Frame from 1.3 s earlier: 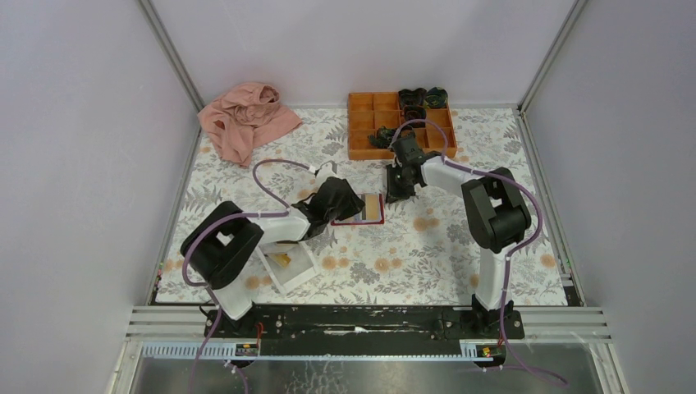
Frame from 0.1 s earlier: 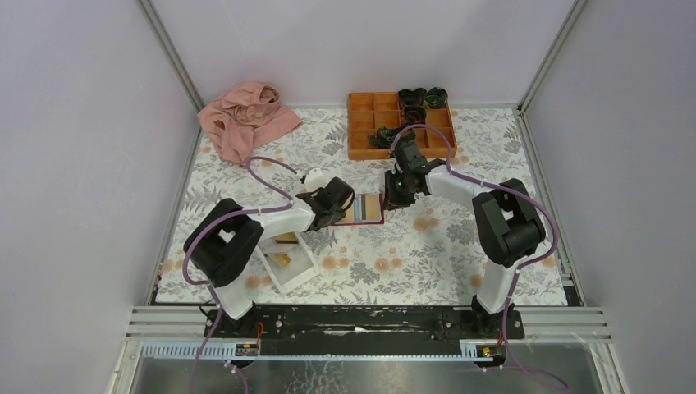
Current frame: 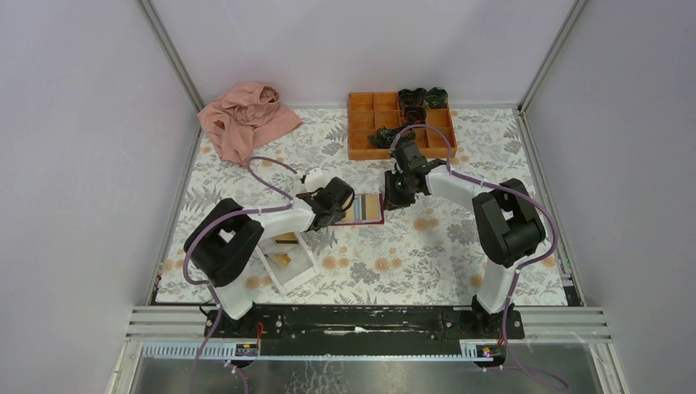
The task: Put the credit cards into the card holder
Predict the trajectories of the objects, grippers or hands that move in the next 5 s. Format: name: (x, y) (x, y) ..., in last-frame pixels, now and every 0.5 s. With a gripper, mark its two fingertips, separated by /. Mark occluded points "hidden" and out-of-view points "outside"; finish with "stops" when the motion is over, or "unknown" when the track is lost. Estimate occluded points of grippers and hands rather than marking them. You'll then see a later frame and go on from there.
robot's left gripper: (330, 216)/(337, 212) (340, 212)/(346, 210) (338, 208)/(351, 203) (320, 197)/(337, 187) (279, 224)/(300, 211) (263, 241)/(280, 229) (261, 237)/(277, 227) (263, 235)/(282, 227) (263, 233)/(282, 227) (262, 238)/(281, 233) (265, 242)/(278, 238)
robot's right gripper: (384, 208)/(388, 208) (384, 208)/(389, 208) (385, 203)/(389, 203) (385, 196)/(390, 196) (385, 187)/(390, 187) (380, 190)/(385, 189) stops

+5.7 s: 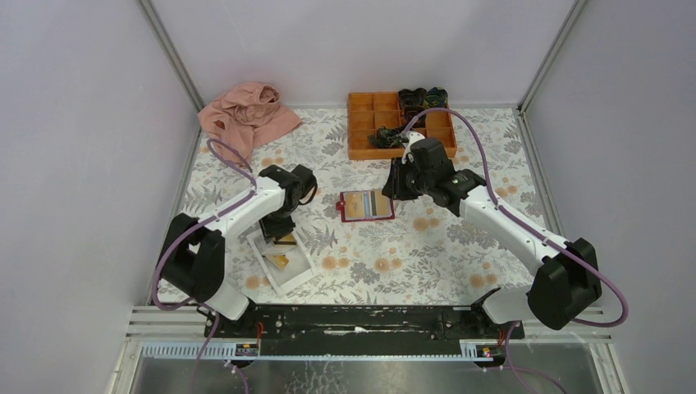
robot's left gripper: (267, 240)/(275, 238) (262, 241)/(278, 236) (263, 242)/(278, 238) (270, 241)/(275, 240) (272, 239)/(276, 237) (273, 238)/(277, 237) (275, 238)/(278, 237) (276, 238)/(279, 237) (280, 234)/(283, 233) (286, 238)/(286, 238) (284, 205)/(284, 205)

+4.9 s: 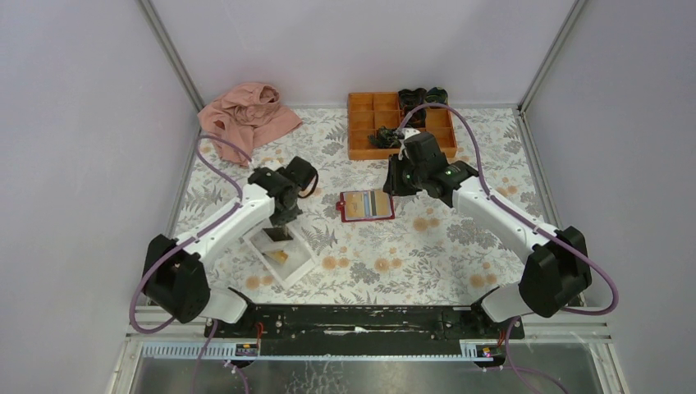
gold card with black stripe: hidden hidden (316, 163) (334, 152) (342, 150) (346, 150) (356, 158) (366, 173) (366, 186) stops
white plastic tray: (281, 254) (287, 246) (291, 242) stops
robot's left gripper: (283, 220)/(283, 220) (291, 173)/(291, 173) (318, 168)/(318, 168) (334, 159)/(334, 159) (341, 158)/(341, 158) (343, 157)/(344, 157) (323, 159)/(333, 148) (346, 177)/(353, 171) (358, 177)/(361, 173) stops
robot's right gripper: (385, 189)/(390, 188) (381, 180)/(387, 180) (370, 172)/(373, 176) (356, 153)/(355, 162) (350, 150)/(349, 159) (347, 152)/(347, 152) (360, 154)/(360, 154) (369, 179)/(369, 179) (369, 185)/(369, 185) stops

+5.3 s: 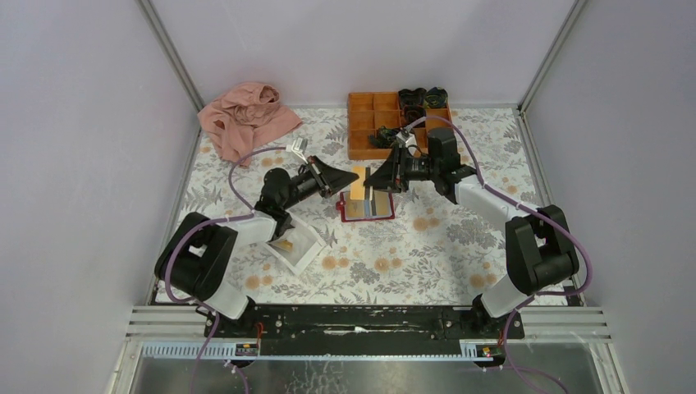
gold card with black stripe: (360, 183) (358, 179) (369, 185) (386, 196) (395, 200) stops
robot's left gripper: (357, 172)/(357, 172) (355, 169)/(355, 169) (349, 182)/(354, 176) (359, 200)/(359, 199) (355, 215)/(355, 215) stops
robot's right gripper: (364, 183)/(366, 186) (365, 182)/(365, 182) (372, 188)/(372, 188) (393, 198)/(393, 198) (401, 202)/(401, 202) (400, 205)/(400, 205) (397, 202)/(397, 202) stops

